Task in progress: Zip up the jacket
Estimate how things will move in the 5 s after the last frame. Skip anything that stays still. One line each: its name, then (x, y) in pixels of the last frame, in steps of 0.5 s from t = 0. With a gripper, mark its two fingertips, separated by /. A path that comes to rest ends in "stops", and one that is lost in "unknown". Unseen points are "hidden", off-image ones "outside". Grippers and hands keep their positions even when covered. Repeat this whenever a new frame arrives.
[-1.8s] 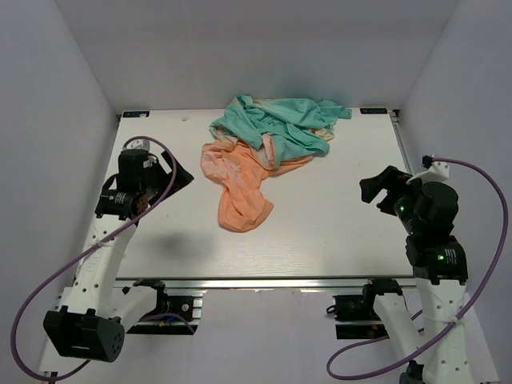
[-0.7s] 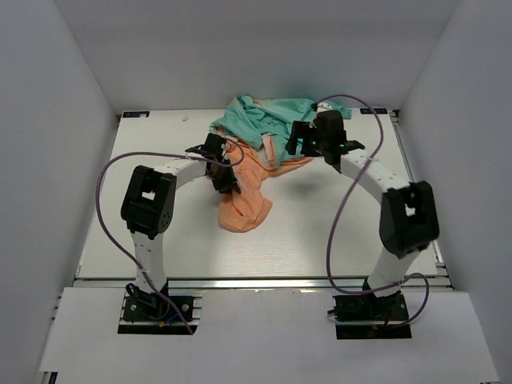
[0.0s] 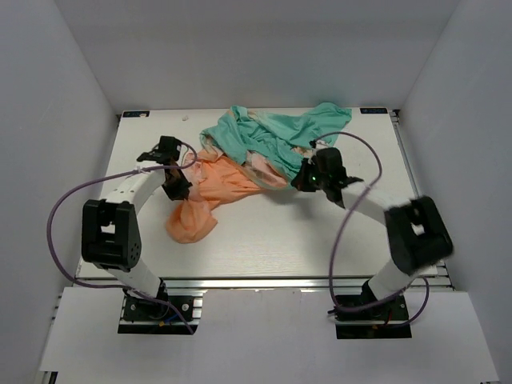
orange and teal jacket: (250, 162) (247, 178) (244, 194) (244, 195) (244, 195) (245, 194) (246, 193) (248, 195) (255, 197) (255, 198) (251, 202)
robot's left gripper: (186, 198)/(186, 198) (157, 206)/(161, 203) (147, 212)/(166, 193) (186, 192)/(211, 186) (181, 196)/(205, 192) (186, 195)/(200, 194) (192, 184)/(192, 184) (177, 203)/(177, 203) (179, 235)/(179, 235) (188, 243)/(188, 243) (188, 253)/(188, 253)
robot's right gripper: (292, 182)/(292, 182) (305, 241)/(312, 242) (290, 228)/(313, 228) (256, 243)/(278, 234) (267, 238)/(285, 234) (284, 235)/(284, 235) (305, 228)/(305, 228) (339, 225)/(339, 225) (376, 215)/(376, 215) (377, 199)/(377, 199) (357, 186)/(357, 186)

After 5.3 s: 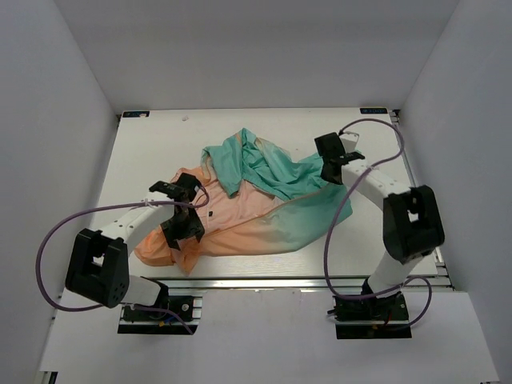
robot's left gripper: (179, 248)/(197, 240) (171, 224)/(197, 213) (187, 186)/(210, 176) (191, 177)/(205, 174) (191, 165)/(191, 165) (190, 196)/(190, 196) (187, 196)/(187, 196) (185, 184)/(185, 184) (189, 185)/(189, 185) (194, 191)/(194, 191) (194, 197)/(194, 197)
robot's right gripper: (333, 177)/(337, 178) (315, 159)/(339, 165) (272, 166)/(293, 158) (283, 164)/(288, 162) (312, 125)/(312, 125) (345, 146)/(350, 146) (287, 198)/(310, 191) (265, 222)/(284, 213) (266, 198)/(266, 198) (245, 121)/(251, 118) (251, 156)/(271, 143)

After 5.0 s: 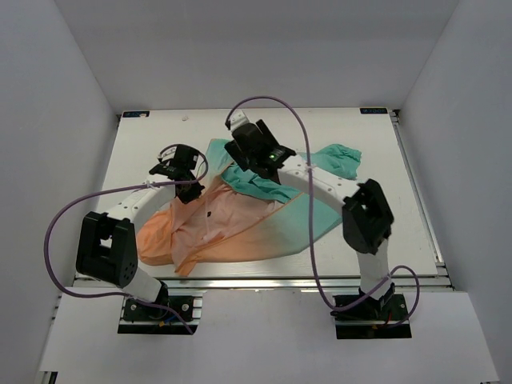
orange and teal jacket: (247, 207) (247, 207) (247, 206) (247, 206) (246, 206) (245, 206) (245, 190) (260, 187) (260, 183) (262, 179) (263, 174)
robot's left gripper: (195, 196)/(195, 196) (191, 200)/(191, 200) (192, 203)/(192, 203) (191, 205)/(192, 204) (192, 195)/(214, 182) (222, 192)/(243, 184) (246, 153)/(267, 149) (257, 155)/(278, 155) (220, 197)/(244, 193) (230, 210)/(230, 210) (214, 188)/(214, 188)
robot's right gripper: (248, 155)/(268, 141) (262, 155)/(280, 146) (268, 147)/(268, 147) (252, 123)/(273, 117) (312, 154)/(335, 153) (307, 176)/(328, 176) (275, 235)/(296, 229) (265, 242)/(287, 233) (292, 260)/(313, 253) (323, 240)/(323, 240) (355, 219)/(355, 219)

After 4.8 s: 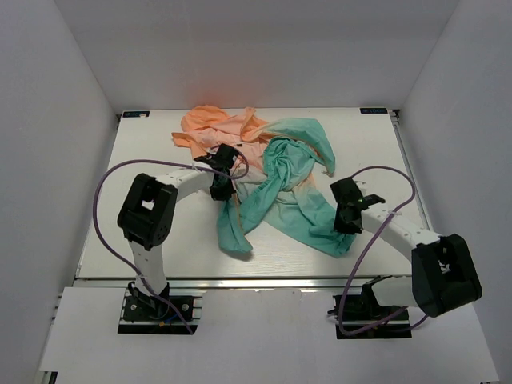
orange and teal jacket: (262, 176) (263, 173) (265, 174) (267, 176) (267, 176) (267, 176) (259, 182) (252, 193) (253, 198) stops
robot's left gripper: (224, 199)/(224, 199) (206, 196)/(209, 195) (179, 214)/(204, 203) (179, 214)/(204, 204) (179, 216)/(204, 207) (172, 210)/(198, 201) (171, 207)/(197, 197) (174, 217)/(199, 207) (194, 211)/(218, 201) (204, 206)/(226, 198) (199, 202)/(222, 195)
robot's right gripper: (343, 231)/(343, 231) (368, 206)/(368, 206) (357, 186)/(379, 197) (299, 146)/(320, 148) (283, 148)/(297, 148) (285, 149)/(289, 148) (287, 158)/(287, 158) (283, 242)/(295, 236) (281, 198)/(302, 187) (287, 164)/(287, 164) (305, 133)/(313, 131)

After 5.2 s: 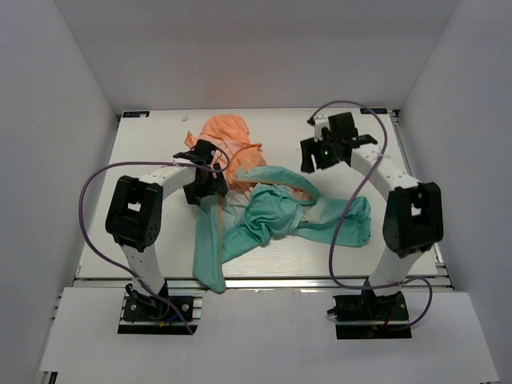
orange and teal jacket: (256, 198) (257, 197) (259, 191) (256, 194) (255, 196) (255, 196) (255, 189) (260, 176) stops
robot's left gripper: (199, 203)/(222, 195) (198, 205)/(221, 197) (193, 208)/(215, 200) (190, 205)/(213, 196) (185, 219)/(209, 208) (201, 250)/(223, 238) (203, 232)/(225, 220) (203, 199)/(225, 189) (185, 229)/(209, 217) (180, 231)/(204, 219) (181, 231)/(205, 219)
robot's right gripper: (303, 169)/(318, 164) (306, 186)/(306, 186) (336, 118)/(336, 118) (290, 185)/(290, 185) (267, 269)/(275, 264) (256, 261)/(271, 249) (273, 226)/(291, 223) (286, 210)/(306, 205) (297, 225)/(317, 219) (282, 221)/(282, 221) (266, 234)/(279, 232)

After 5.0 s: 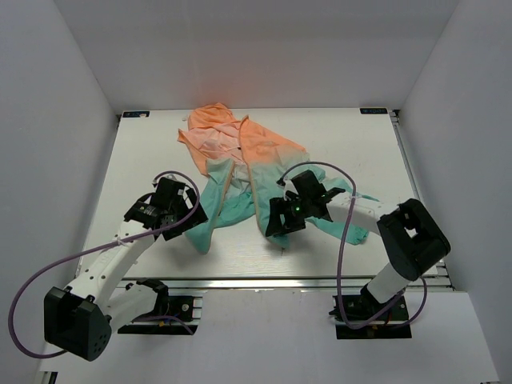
robot's left gripper: (181, 231)/(205, 219) (181, 232)/(205, 220) (183, 236)/(207, 224) (182, 236)/(205, 225) (181, 237)/(205, 225) (181, 237)/(205, 225) (180, 238)/(204, 226) (180, 239)/(203, 227) (180, 244)/(204, 232) (182, 251)/(206, 239) (185, 252)/(208, 240)
robot's right gripper: (266, 234)/(279, 232) (275, 223)/(292, 207) (274, 254)/(290, 242) (260, 246)/(278, 242) (249, 254)/(249, 254) (251, 257)/(259, 260) (253, 234)/(271, 217) (244, 249)/(258, 228) (248, 265)/(258, 250) (255, 261)/(259, 256) (252, 264)/(258, 258)

